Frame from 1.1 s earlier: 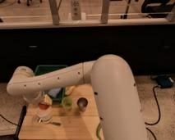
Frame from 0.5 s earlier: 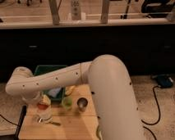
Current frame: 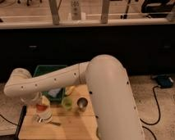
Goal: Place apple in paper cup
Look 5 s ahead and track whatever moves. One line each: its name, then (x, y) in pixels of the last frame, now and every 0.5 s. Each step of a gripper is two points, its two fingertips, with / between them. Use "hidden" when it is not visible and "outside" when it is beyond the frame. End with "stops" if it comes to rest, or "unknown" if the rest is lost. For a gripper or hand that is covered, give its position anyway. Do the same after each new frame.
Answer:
red apple: (42, 107) (42, 107) (42, 106) (44, 111) (45, 112) stops
robot's right gripper: (41, 108)/(38, 109) (44, 108)/(35, 109) (52, 107)/(31, 109) (52, 107)/(31, 108) (53, 107)/(31, 108) stops

